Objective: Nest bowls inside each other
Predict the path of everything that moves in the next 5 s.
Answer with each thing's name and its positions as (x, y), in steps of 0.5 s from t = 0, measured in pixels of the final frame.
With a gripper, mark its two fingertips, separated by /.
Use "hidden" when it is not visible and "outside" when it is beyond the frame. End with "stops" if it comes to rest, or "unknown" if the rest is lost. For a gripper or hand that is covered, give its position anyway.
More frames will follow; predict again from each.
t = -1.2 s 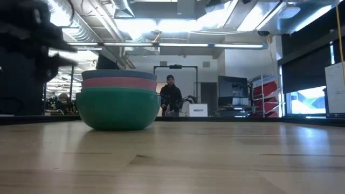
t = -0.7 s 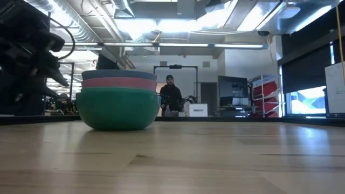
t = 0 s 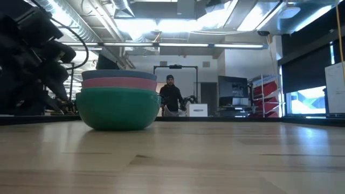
stack of nested bowls: (119, 100) (121, 100) (134, 100) (163, 100) (179, 101) stops
robot's left gripper: (59, 108)/(66, 101) (75, 110)/(78, 107) (91, 106)/(93, 104) (119, 103)/(121, 101) (151, 46)/(152, 41) outside outside outside (82, 9)/(80, 4) (87, 32)/(85, 27) (86, 43)/(85, 41)
robot's right gripper: outside outside outside outside outside outside outside outside outside (274, 4)/(274, 4) (266, 25)/(266, 25)

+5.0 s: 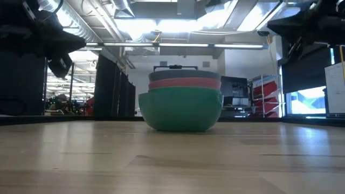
robot's right gripper: (266, 25)/(266, 25) (264, 46)/(264, 46) (264, 48)/(264, 48) (263, 53)/(263, 53) stops

